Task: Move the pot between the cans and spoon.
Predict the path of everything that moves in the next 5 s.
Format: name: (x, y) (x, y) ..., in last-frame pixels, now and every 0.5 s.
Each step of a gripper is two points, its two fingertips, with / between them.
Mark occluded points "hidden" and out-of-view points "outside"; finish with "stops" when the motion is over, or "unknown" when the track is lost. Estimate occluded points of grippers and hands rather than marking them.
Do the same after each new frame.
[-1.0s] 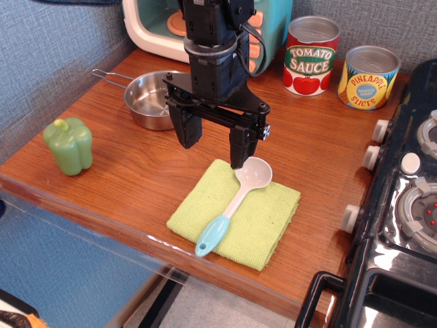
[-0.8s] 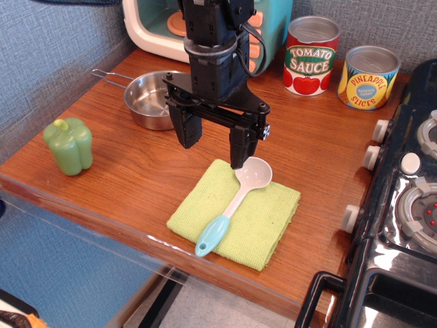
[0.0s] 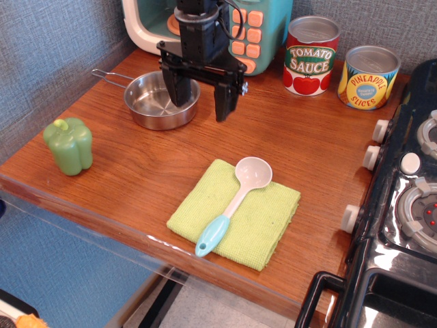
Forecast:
small steel pot: (160, 100) (160, 100) (161, 100) (163, 102) (165, 104) (251, 95) (312, 133) (302, 137) (296, 137) stops
black robot gripper: (180, 105)/(221, 120) (180, 106)/(216, 120) (183, 112)/(213, 127) (189, 113)/(204, 122) (196, 112)/(207, 118) (284, 112)/(295, 117) (342, 160)/(354, 165) (328, 162)/(340, 169) (322, 161)/(335, 168) (299, 141)/(337, 157) (249, 107)/(300, 121)

